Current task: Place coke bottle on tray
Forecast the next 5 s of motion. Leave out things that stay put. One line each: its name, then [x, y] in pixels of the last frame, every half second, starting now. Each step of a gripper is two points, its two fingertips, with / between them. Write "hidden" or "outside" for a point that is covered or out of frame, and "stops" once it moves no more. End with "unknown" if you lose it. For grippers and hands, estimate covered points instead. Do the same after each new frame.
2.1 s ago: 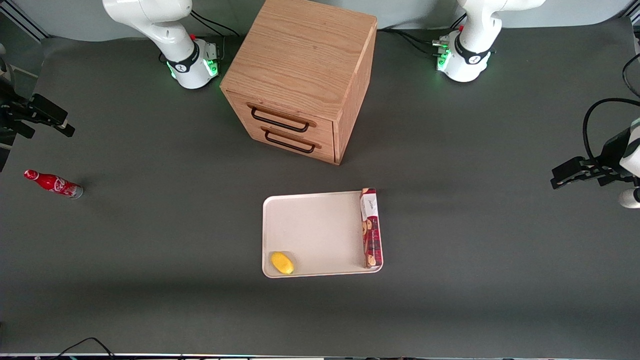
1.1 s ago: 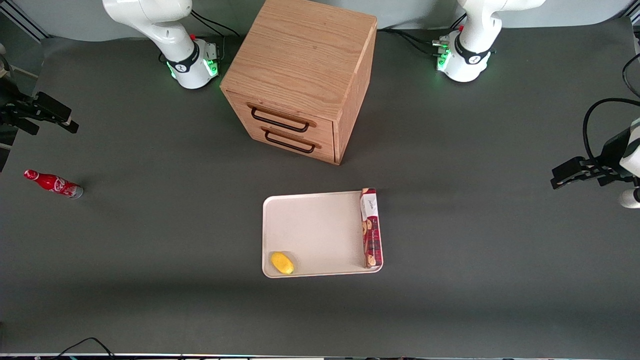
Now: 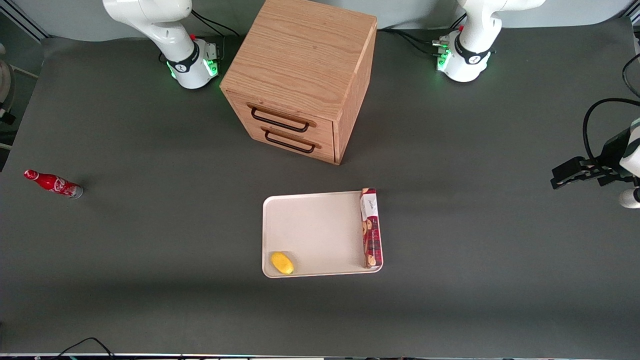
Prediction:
gripper: outside/[13, 122] outside outside/[11, 162] [4, 150]/[28, 157] [7, 153]/[31, 160] [17, 164]/[40, 170] [20, 164]/[42, 171] [28, 167]/[41, 171] [33, 169]/[37, 170] [17, 165]/[37, 170] outside

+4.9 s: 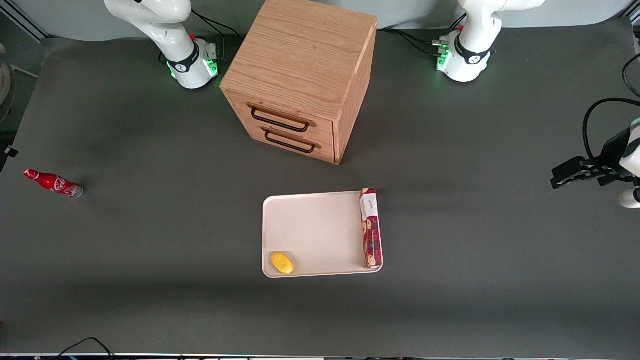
red coke bottle: [56, 184] [56, 184] [56, 184] [56, 184] [56, 184] [56, 184] [56, 184] [55, 184] [54, 184] [51, 182] [11, 152]
gripper: outside/[15, 154] outside outside outside/[5, 158] [13, 163]/[36, 170] [18, 169]/[42, 176] [23, 171]/[48, 178] [25, 171]/[48, 177] [35, 175]/[44, 177] [35, 175]/[44, 177] outside

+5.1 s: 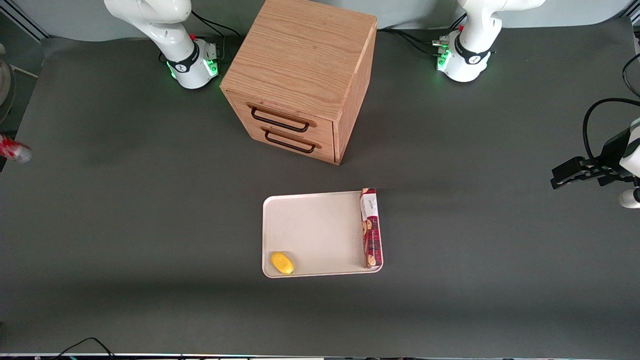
red coke bottle: [5, 147] [13, 124] [99, 153] [189, 185] [249, 207] [271, 215] [278, 216] stops
gripper: outside outside [100, 135]/[111, 138] [206, 175]/[215, 181] [242, 195]/[250, 201] [267, 203]/[275, 209] [271, 205]/[279, 211] [263, 204]/[283, 221] [198, 197]/[226, 214] [108, 160]/[140, 170] [59, 115]/[90, 122]

